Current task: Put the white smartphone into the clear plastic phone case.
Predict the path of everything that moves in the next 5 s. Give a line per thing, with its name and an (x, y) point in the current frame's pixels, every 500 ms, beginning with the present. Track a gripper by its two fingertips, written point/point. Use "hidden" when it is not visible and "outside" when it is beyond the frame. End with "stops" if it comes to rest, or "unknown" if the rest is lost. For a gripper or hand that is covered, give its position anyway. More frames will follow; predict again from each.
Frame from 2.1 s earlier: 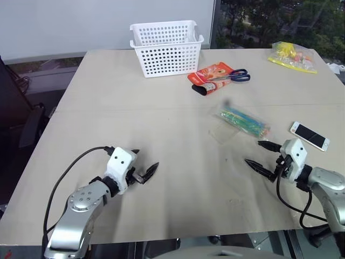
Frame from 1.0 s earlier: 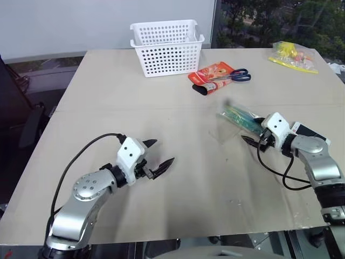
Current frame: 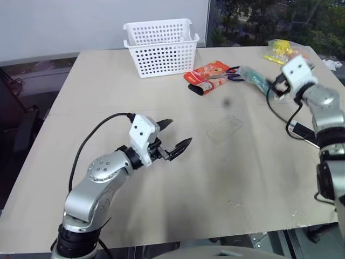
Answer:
clear bag of colorful sticks: (258, 82) (263, 84) (265, 84) (263, 84) (258, 83) (260, 83) (259, 83) (257, 83) (257, 82) (256, 82) (250, 85)
clear plastic phone case: (224, 128) (227, 129) (229, 129) (229, 128) (202, 133) (194, 145) (194, 146) (193, 145) (192, 145) (192, 146) (189, 146)
white smartphone: (306, 134) (309, 135) (312, 136) (309, 135) (305, 133) (307, 134) (306, 133) (304, 132) (303, 132) (300, 133) (290, 134)
left gripper: (173, 120)/(192, 138) (187, 115)/(199, 135) (235, 128)/(246, 151) (233, 135)/(236, 139) (203, 140)/(204, 143) (191, 128)/(196, 147) (150, 135)/(156, 152) (148, 139)/(154, 156) (152, 140)/(158, 157) (157, 142)/(163, 159) (171, 140)/(177, 158)
right gripper: (274, 86)/(268, 94) (258, 135)/(248, 153) (280, 141)/(263, 156) (288, 136)/(269, 152) (295, 130)/(277, 146) (314, 127)/(296, 139) (307, 135)/(296, 144) (301, 135)/(291, 144) (302, 130)/(294, 136) (303, 132)/(297, 135) (298, 138)/(281, 142)

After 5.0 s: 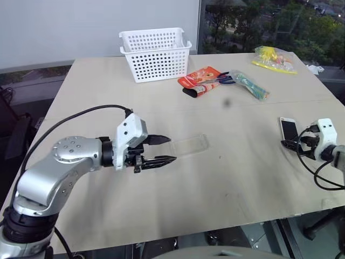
clear bag of colorful sticks: (250, 85) (247, 85) (248, 85) (253, 82) (255, 81) (256, 81) (257, 82) (256, 82) (253, 82) (257, 82) (258, 83)
clear plastic phone case: (189, 146) (187, 146) (188, 147) (189, 148) (191, 148) (192, 148) (193, 149) (192, 148) (192, 146) (195, 144) (196, 143)
white smartphone: (290, 134) (287, 133) (272, 130) (222, 129) (209, 136) (204, 141) (204, 144) (203, 144) (201, 143) (198, 143) (198, 141)
left gripper: (171, 140)/(177, 158) (178, 130)/(184, 148) (176, 128)/(183, 146) (171, 118)/(179, 134) (179, 123)/(183, 132) (192, 137)/(193, 140) (196, 143)/(197, 146) (198, 138)/(199, 140) (193, 127)/(194, 129) (181, 148)/(182, 151) (174, 141)/(176, 143)
right gripper: (298, 138)/(281, 142) (295, 138)/(277, 140) (282, 133)/(269, 140) (234, 123)/(235, 142) (217, 124)/(225, 142) (210, 128)/(220, 146) (209, 130)/(220, 149) (217, 132)/(226, 149) (232, 137)/(235, 144) (219, 138)/(220, 141) (220, 128)/(220, 131)

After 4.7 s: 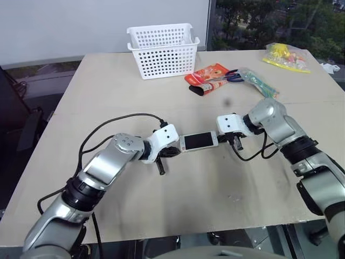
clear bag of colorful sticks: (259, 84) (257, 82) (255, 81) (254, 82) (253, 83) (249, 86) (245, 88) (240, 91) (232, 92) (228, 88) (229, 85)
clear plastic phone case: (197, 142) (195, 143) (194, 143) (193, 142) (191, 141) (189, 143) (187, 145) (183, 147) (178, 150) (173, 153) (173, 154)
white smartphone: (199, 141) (197, 142) (195, 142) (194, 141) (192, 141) (190, 143) (188, 144) (184, 147) (178, 149) (173, 152) (173, 154)
left gripper: (180, 150)/(181, 152) (171, 135)/(172, 137) (179, 132)/(180, 134) (199, 143)/(200, 145) (195, 142)/(196, 145) (194, 145)/(195, 147) (192, 147)/(193, 149) (190, 148)/(191, 150) (189, 149)/(190, 151) (187, 146)/(188, 149) (185, 145)/(186, 147)
right gripper: (217, 138)/(218, 140) (221, 122)/(222, 125) (221, 121)/(221, 123) (214, 136)/(214, 138) (211, 140)/(211, 142) (208, 141)/(208, 143) (205, 142)/(205, 144) (201, 144)/(201, 146) (195, 146)/(195, 148) (190, 149)/(190, 151) (187, 142)/(187, 144)

